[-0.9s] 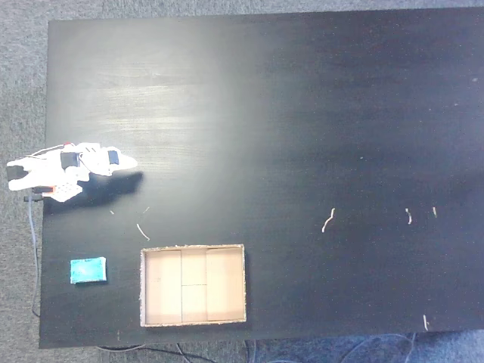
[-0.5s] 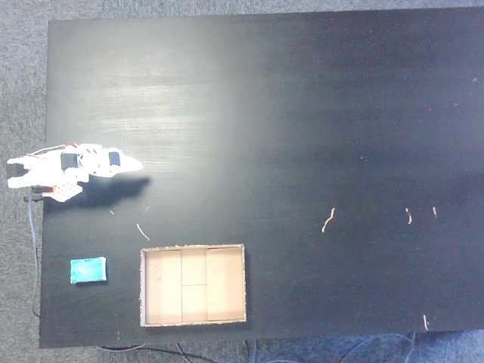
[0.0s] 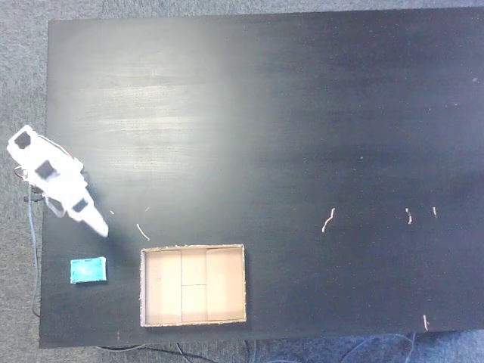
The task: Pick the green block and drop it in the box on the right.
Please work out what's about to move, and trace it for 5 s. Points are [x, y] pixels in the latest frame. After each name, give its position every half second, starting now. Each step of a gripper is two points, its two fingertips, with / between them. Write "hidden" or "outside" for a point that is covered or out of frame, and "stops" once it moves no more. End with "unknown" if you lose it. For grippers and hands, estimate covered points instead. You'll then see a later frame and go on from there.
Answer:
green-blue block: [88, 270] [88, 270] [88, 270] [106, 275] [127, 282] [154, 289] [186, 295] [192, 296] stops
gripper: [109, 222]/[98, 231] [83, 250]/[46, 262] [91, 251]/[59, 267] [85, 263]/[65, 266] [108, 281]/[97, 285] [174, 290]/[164, 298] [160, 212]/[159, 214] [141, 157]/[141, 157] stops

